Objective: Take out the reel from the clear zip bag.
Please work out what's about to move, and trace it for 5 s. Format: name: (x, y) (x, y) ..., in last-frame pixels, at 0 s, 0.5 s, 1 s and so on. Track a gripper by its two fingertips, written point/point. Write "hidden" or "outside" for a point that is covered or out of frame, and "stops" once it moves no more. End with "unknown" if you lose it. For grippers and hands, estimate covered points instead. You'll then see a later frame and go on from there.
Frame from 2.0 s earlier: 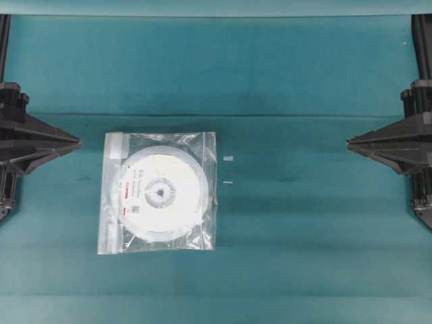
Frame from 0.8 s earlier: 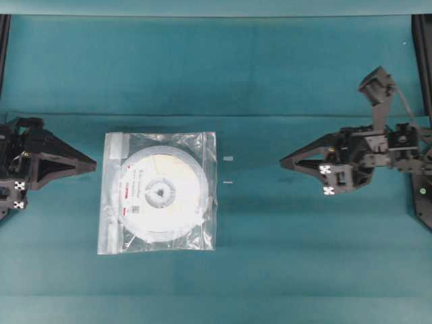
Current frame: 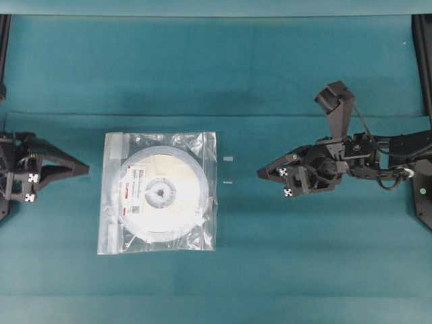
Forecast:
robot's left gripper: (87, 170)/(87, 170) (80, 168)/(90, 189) (90, 173)/(105, 192) (107, 177)/(122, 193) (111, 183)/(113, 185) stops
robot's right gripper: (261, 172)/(262, 171) (261, 173)/(261, 172) (261, 172)/(262, 172) (261, 173)/(261, 172) (261, 173)/(262, 173) (248, 177)/(258, 173) (211, 187)/(236, 180) (197, 192)/(223, 185) (191, 190)/(216, 183) (184, 188)/(210, 182) (178, 188)/(204, 182)

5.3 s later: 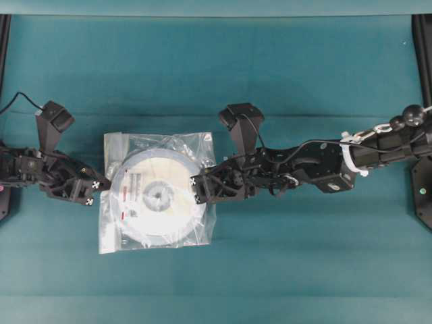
white component reel: (157, 196) (159, 198) (174, 197) (195, 196) (216, 194) (237, 193) (254, 193) (269, 193) (274, 194) stops
robot's right gripper: (185, 188)/(202, 184) (198, 183)/(202, 183) (211, 183)/(215, 183) (242, 183)/(245, 182) (264, 182)/(268, 181) (279, 181)/(283, 181) (300, 182)/(302, 181) (313, 183)/(315, 183) (317, 184)/(319, 184) (317, 185)/(319, 185) (304, 184)/(330, 184)

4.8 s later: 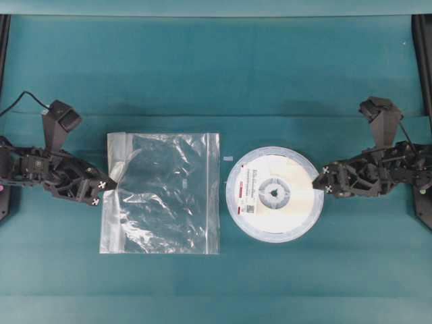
robot's left gripper: (115, 183)/(116, 184) (116, 182)/(117, 184) (109, 173)/(128, 190) (101, 164)/(116, 182) (72, 142)/(77, 175) (66, 134)/(65, 179) (59, 133)/(54, 183) (55, 130)/(47, 183) (47, 129)/(39, 183) stops
robot's right gripper: (309, 184)/(326, 183) (304, 184)/(330, 183) (303, 182)/(328, 182) (300, 179)/(322, 176) (293, 178)/(311, 163) (307, 179)/(315, 151) (335, 174)/(333, 130) (373, 164)/(364, 114) (380, 167)/(370, 115) stops

